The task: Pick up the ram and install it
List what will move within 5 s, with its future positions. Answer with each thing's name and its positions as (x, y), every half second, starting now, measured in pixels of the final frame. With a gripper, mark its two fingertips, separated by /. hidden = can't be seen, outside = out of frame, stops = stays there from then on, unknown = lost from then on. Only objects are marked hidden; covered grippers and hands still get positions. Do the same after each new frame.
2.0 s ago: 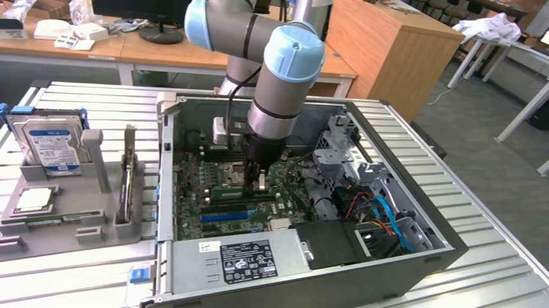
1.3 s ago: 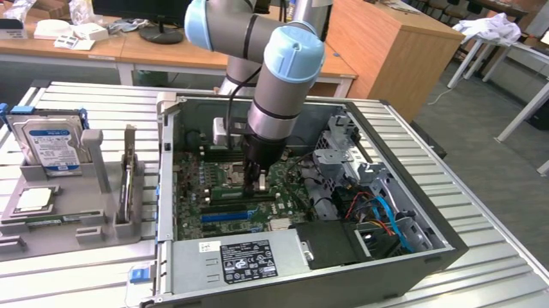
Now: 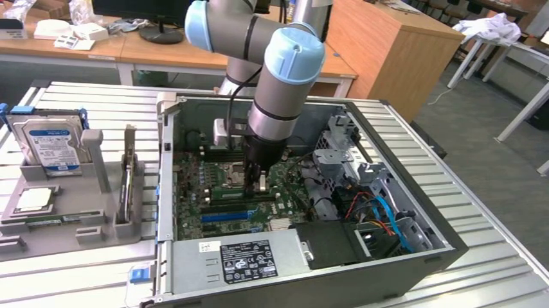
black robot gripper: (249, 196)/(249, 193) (249, 197)/(249, 193) (249, 197)/(249, 193) (249, 197)/(249, 193) (249, 198)/(248, 191) (249, 197)/(248, 188) (250, 192)/(249, 183) (251, 187)/(250, 177) (251, 181)/(250, 171) (251, 176)/(250, 168) (251, 175)/(251, 169)

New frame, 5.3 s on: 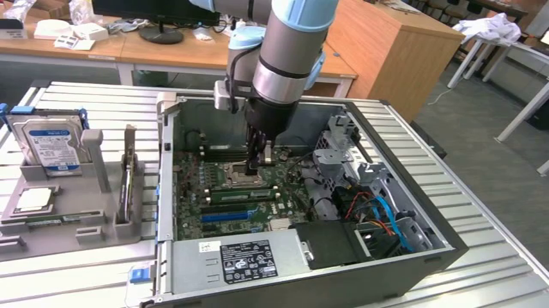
black robot gripper: (251, 175)/(251, 170) (251, 175)/(251, 171) (251, 175)/(251, 171) (258, 174)/(258, 171) (265, 174)/(265, 171) (270, 176)/(270, 172) (274, 177)/(274, 174) (275, 180)/(275, 177) (276, 183)/(276, 180) (276, 187)/(276, 183) (276, 189)/(276, 185)

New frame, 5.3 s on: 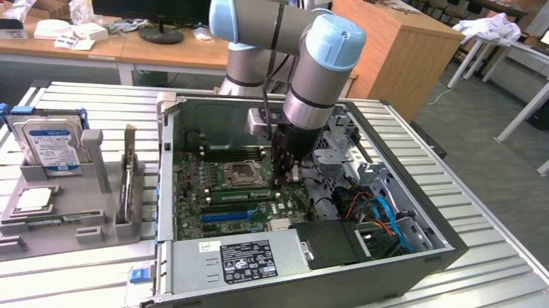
black robot gripper: (275, 189)/(275, 186) (274, 190)/(274, 187) (273, 190)/(273, 187) (272, 189)/(272, 186) (271, 190)/(271, 187) (269, 189)/(269, 185) (260, 188)/(260, 185) (250, 188)/(250, 185) (240, 189)/(240, 185) (229, 189)/(229, 186) (219, 190)/(219, 187)

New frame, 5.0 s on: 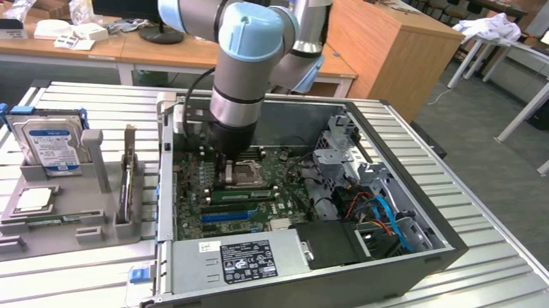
black robot gripper: (219, 190)/(219, 187) (218, 191)/(218, 188) (218, 193)/(218, 189) (218, 194)/(218, 191) (218, 193)/(218, 190) (217, 193)/(217, 190) (217, 192)/(217, 189) (220, 189)/(220, 186) (229, 189)/(229, 186) (239, 189)/(239, 185) (251, 188)/(251, 185)

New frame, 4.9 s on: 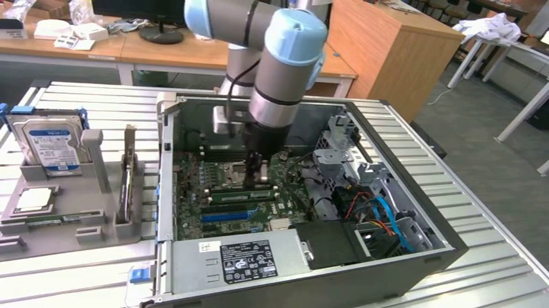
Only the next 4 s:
black robot gripper: (249, 188)/(249, 185) (260, 188)/(260, 184) (268, 184)/(268, 181) (272, 180)/(272, 176) (275, 172)/(275, 168) (278, 163)/(278, 160) (280, 157)/(280, 153) stops

